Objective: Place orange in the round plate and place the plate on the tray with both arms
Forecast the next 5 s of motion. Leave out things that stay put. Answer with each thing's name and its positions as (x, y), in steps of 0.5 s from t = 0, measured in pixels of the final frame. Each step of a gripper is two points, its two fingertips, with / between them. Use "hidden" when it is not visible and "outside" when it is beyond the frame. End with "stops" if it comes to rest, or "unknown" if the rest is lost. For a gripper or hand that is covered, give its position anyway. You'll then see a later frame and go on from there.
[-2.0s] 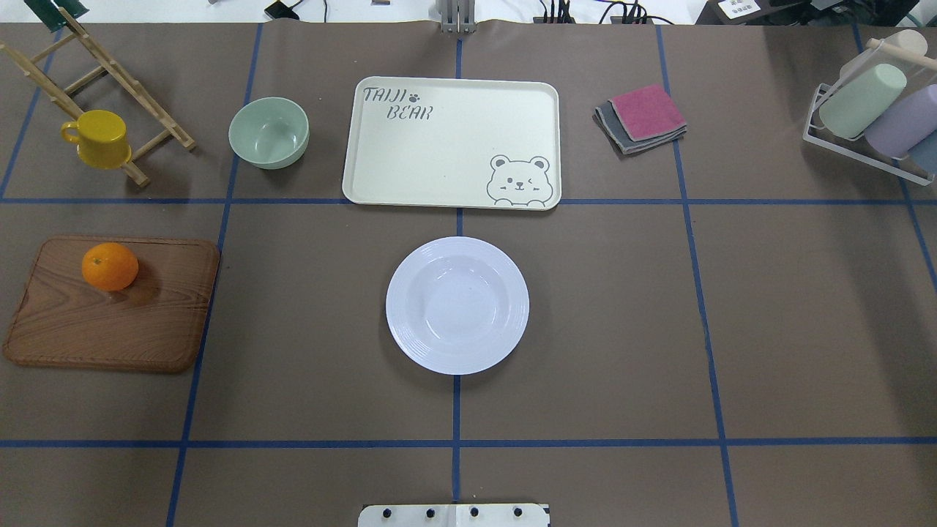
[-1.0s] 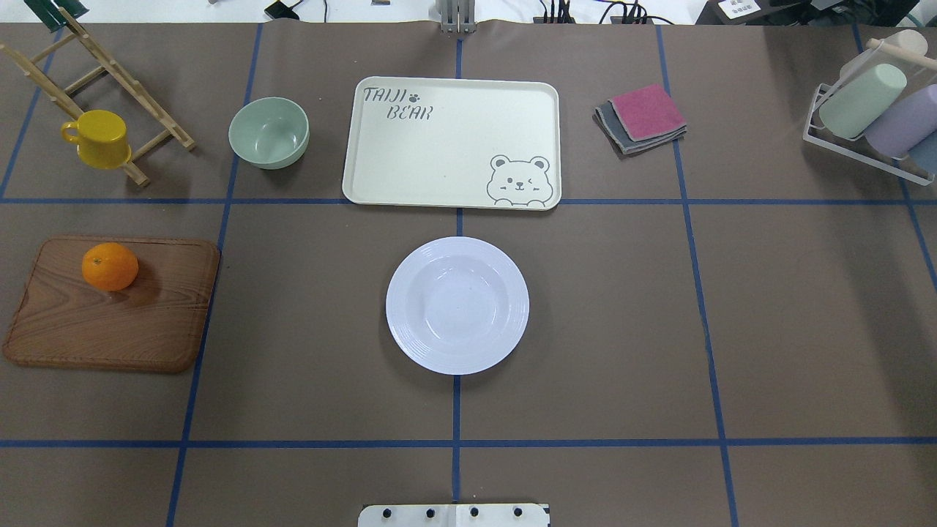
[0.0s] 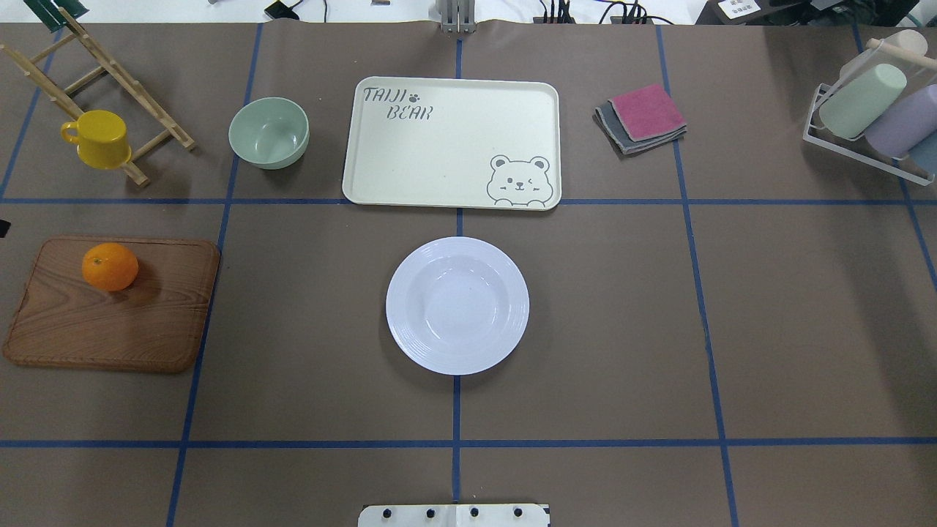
orange: (110, 266) (110, 266) (110, 267) (113, 268) (129, 263) (168, 247) (280, 241) (398, 262) (458, 286) (455, 299) (452, 308)
robot's left gripper: outside/(5, 231) (51, 252)/(100, 268) (77, 258)/(124, 272) (94, 255)/(141, 270) (103, 261)/(142, 274) (134, 246)/(173, 258) (267, 232)/(310, 236) (386, 255)/(432, 255) (439, 283)/(484, 282) (438, 299)/(494, 300) (394, 268)/(453, 273)

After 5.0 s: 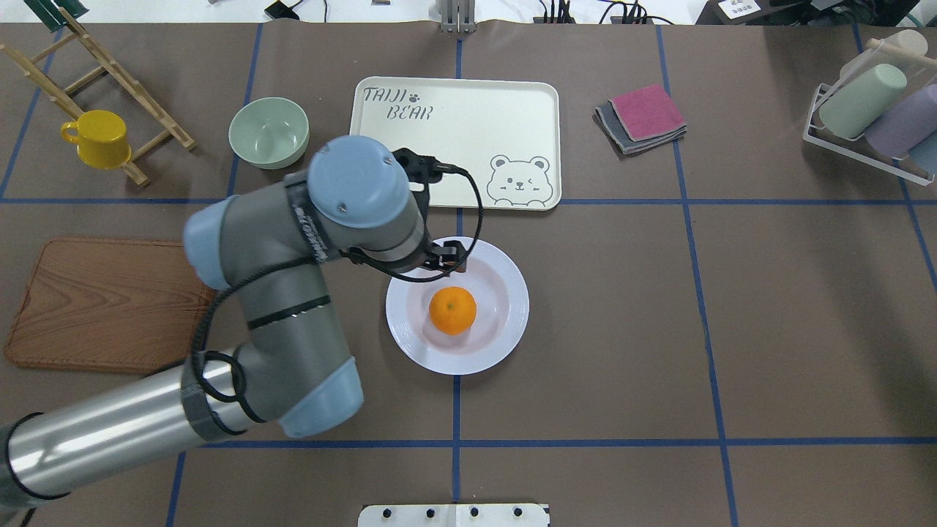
orange: (452, 309) (454, 306) (454, 306) (454, 306) (454, 306) (454, 306) (454, 306) (454, 306) (449, 303) (441, 283) (433, 262)
white round plate: (457, 305) (457, 305) (457, 305) (457, 305) (457, 305) (457, 305) (457, 305) (457, 305) (452, 303) (446, 295) (442, 277)
robot's left gripper: (388, 265)/(446, 271) (231, 191)/(287, 211) (23, 123)/(76, 158) outside outside outside outside outside stops
robot's right gripper: outside outside (893, 187)/outside (790, 191)/(839, 190) (687, 194)/(739, 206) (575, 253)/(621, 276) (518, 283)/(553, 311) (509, 302)/(535, 324) (494, 304)/(516, 324) (495, 306)/(505, 315) (495, 278)/(499, 282)

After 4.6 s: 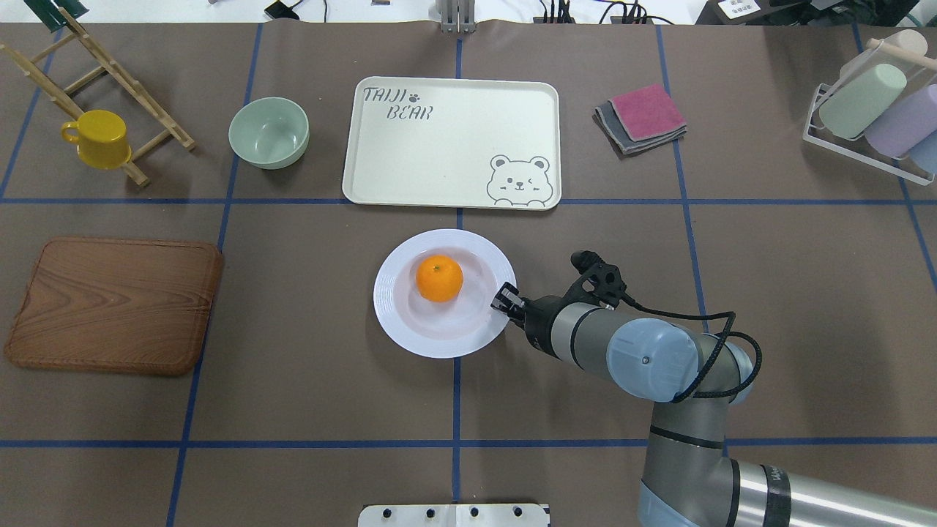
orange: (439, 278) (431, 258) (423, 238) (430, 189) (436, 164) (442, 141) (447, 122) stops
white round plate: (445, 293) (441, 272) (437, 252) (443, 202) (445, 178) (447, 156) (448, 138) stops
robot's right gripper: (495, 302)/(504, 311) (495, 271)/(498, 274) (491, 247)/(493, 249) (497, 204)/(498, 206) (488, 145)/(488, 147) (489, 139)/(490, 141) (481, 160)/(502, 184) (530, 148)/(578, 169) (657, 115)/(712, 116) (829, 149)/(878, 128) outside

